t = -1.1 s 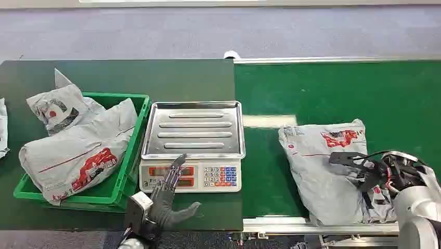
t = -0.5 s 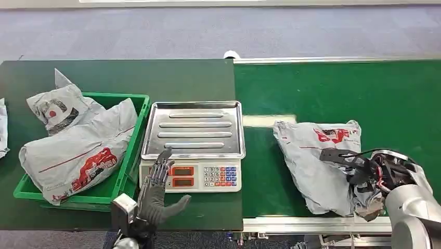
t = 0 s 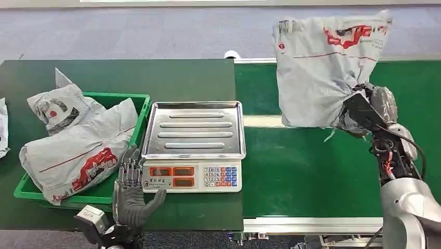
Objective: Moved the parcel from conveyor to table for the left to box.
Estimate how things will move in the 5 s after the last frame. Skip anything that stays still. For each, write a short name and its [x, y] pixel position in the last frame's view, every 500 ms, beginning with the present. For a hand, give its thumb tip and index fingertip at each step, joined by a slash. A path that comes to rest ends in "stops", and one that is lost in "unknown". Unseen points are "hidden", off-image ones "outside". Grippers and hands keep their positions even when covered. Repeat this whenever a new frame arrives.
grey plastic parcel with red print: [329, 73] [285, 79] [238, 94] [212, 102] [196, 111] [194, 120] [195, 122] stops
left robot hand: [164, 191]/[136, 145] [168, 189]/[143, 141] [175, 188]/[151, 140] [183, 189]/[160, 140] [189, 190]/[166, 141] [191, 191]/[168, 142] [187, 194]/[165, 146] [190, 190]/[172, 144] [203, 176]/[195, 135] [215, 161]/[217, 125] [216, 150]/[217, 121]
right robot hand: [349, 107]/[357, 89] [316, 109]/[324, 93] [276, 112]/[282, 98] [251, 110]/[256, 96] [232, 114]/[236, 92] [220, 127]/[227, 83] [243, 139]/[267, 97] [258, 148]/[292, 106] [262, 152]/[294, 110] [266, 156]/[296, 115] [269, 158]/[300, 118]

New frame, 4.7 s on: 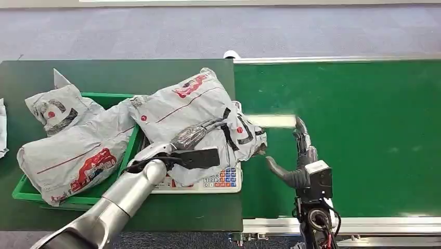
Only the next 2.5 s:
grey plastic parcel with red print: [198, 125] [198, 119] [197, 114] [172, 113] [131, 117] [89, 120]
left robot hand: [220, 155]/[226, 122] [213, 146]/[211, 120] [205, 137]/[195, 118] [190, 133]/[176, 119] [170, 135]/[155, 122] [149, 136]/[134, 125]
right robot hand: [267, 158]/[296, 116] [270, 158]/[302, 119] [274, 158]/[307, 121] [274, 160]/[308, 124] [273, 163]/[306, 127] [273, 166]/[304, 131]

